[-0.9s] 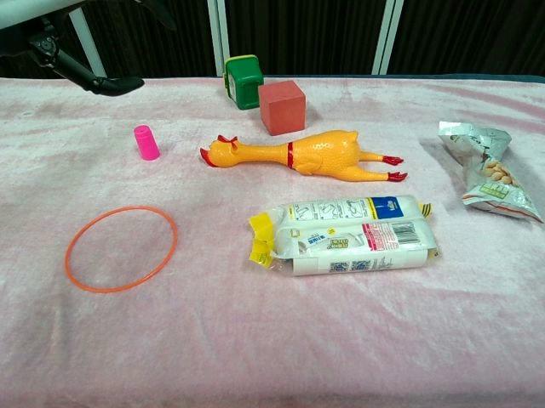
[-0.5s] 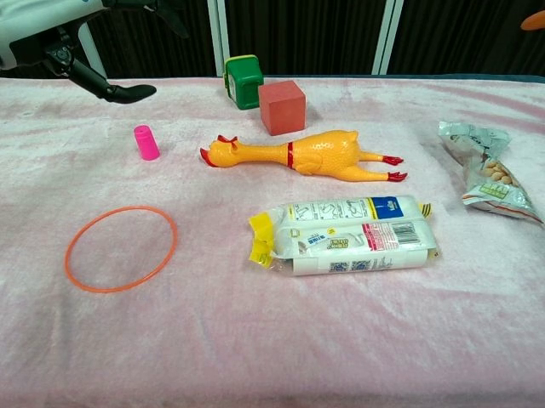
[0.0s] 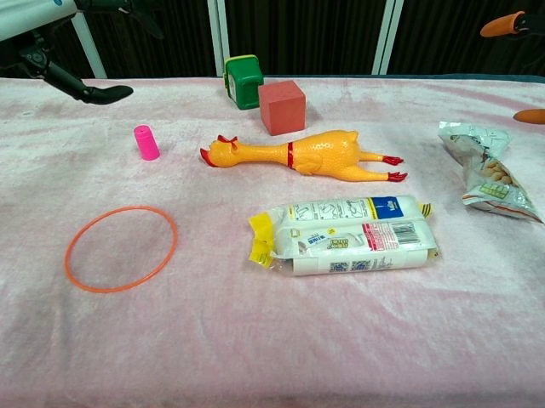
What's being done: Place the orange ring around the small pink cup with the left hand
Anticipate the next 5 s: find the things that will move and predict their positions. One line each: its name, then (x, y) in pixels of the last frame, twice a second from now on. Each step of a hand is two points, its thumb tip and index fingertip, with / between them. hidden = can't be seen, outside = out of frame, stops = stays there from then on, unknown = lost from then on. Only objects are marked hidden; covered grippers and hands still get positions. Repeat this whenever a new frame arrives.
orange ring: (121, 249) (121, 249) (121, 249) (121, 249) (121, 249) (121, 249) (121, 248) (121, 249) (120, 249) (116, 246) (110, 242)
left robot hand: (131, 90)/(162, 37) (38, 70)/(69, 11) outside (0, 264)/(20, 245) (19, 268)/(39, 250) (45, 276)/(59, 262) (60, 279)/(70, 268) (65, 277)/(73, 267) (65, 278)/(69, 270) stops
right robot hand: (514, 116)/(482, 32) (543, 114)/(542, 27) outside outside outside outside outside outside outside outside outside

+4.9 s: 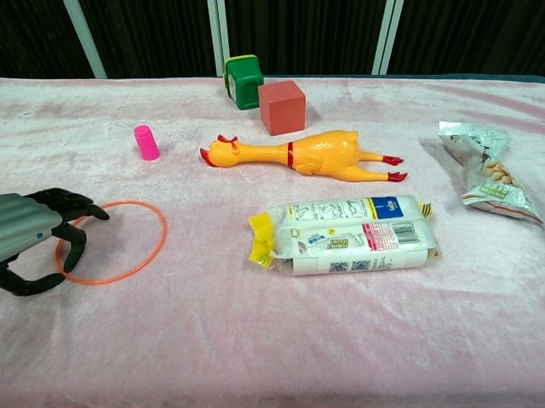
orange ring: (111, 242) (108, 241) (107, 239) (105, 229) (103, 194) (116, 133) (133, 109) (140, 125) (142, 144) (143, 150) (143, 150)
left robot hand: (64, 276)/(67, 271) (63, 274)/(65, 269) (62, 272)/(63, 268) (60, 262)/(62, 257) (60, 228)/(61, 223) (78, 165)/(78, 159) (103, 135)/(103, 130) (119, 148)/(118, 141) (126, 157)/(125, 148) (99, 127)/(102, 114) outside

